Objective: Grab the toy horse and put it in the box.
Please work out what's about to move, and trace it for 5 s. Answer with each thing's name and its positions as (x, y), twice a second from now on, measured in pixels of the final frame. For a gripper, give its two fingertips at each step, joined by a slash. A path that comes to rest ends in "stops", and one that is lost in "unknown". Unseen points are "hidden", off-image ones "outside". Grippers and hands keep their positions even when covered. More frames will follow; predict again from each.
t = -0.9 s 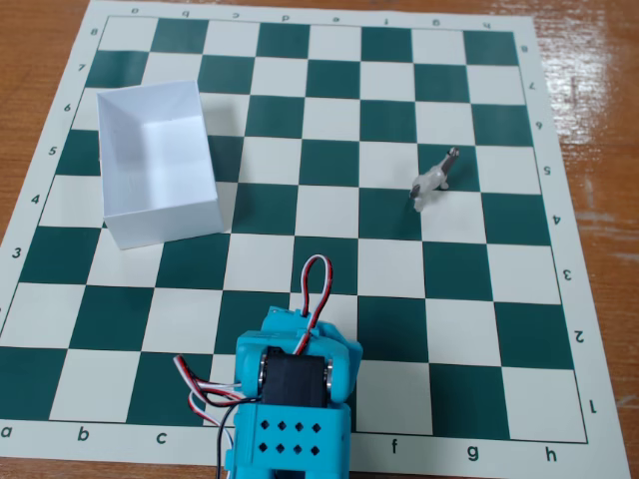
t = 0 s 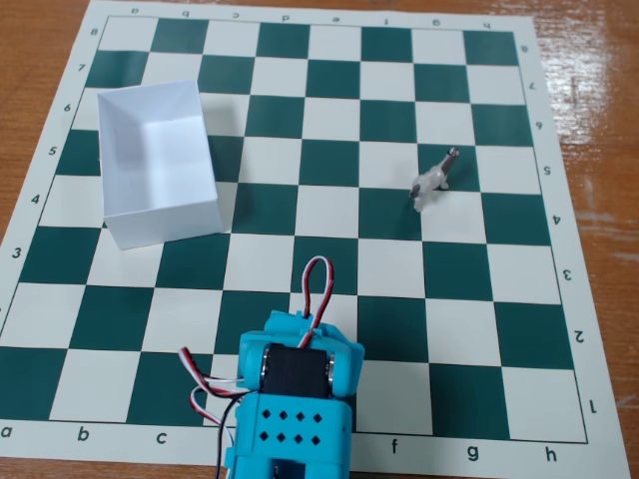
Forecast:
gripper: outside outside outside outside (301, 397)/(302, 395) (344, 324)/(347, 320) (360, 297)/(379, 269) (387, 308)/(409, 283) (388, 302)/(408, 279) (382, 297)/(384, 294) (344, 281)/(345, 278)

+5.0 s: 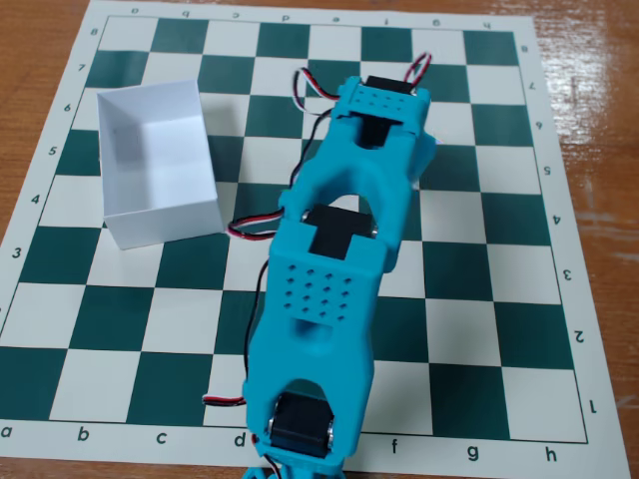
gripper: (344, 281)/(345, 278) (265, 251)/(266, 247) (194, 256)/(193, 253) (190, 255)/(186, 240) (212, 274)/(209, 254) (259, 330)/(259, 330) (293, 449)/(293, 449) outside outside stops

